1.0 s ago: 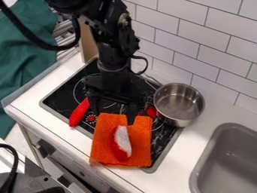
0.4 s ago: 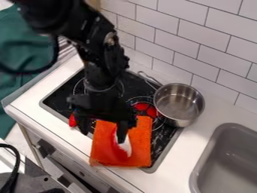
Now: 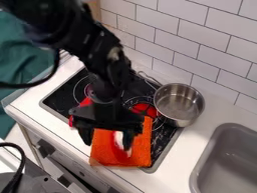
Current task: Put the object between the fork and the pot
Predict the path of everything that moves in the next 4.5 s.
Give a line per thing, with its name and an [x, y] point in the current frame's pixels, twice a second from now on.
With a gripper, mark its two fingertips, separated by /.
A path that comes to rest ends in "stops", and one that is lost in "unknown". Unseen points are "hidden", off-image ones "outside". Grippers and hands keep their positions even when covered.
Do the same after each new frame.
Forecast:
red and white toy sushi: [121, 143] [121, 143] [122, 143] [125, 143] [128, 142] [130, 121] [132, 100] [139, 95] [126, 92] [129, 91]
black robot gripper: [88, 145]/[126, 151] [105, 149]/[143, 151] [110, 150]/[145, 151] [113, 148]/[144, 150] [116, 147]/[142, 149] [118, 123]/[141, 132] [122, 101]/[143, 111] [129, 97]/[147, 104] [116, 94]/[136, 100] [117, 95]/[137, 101]

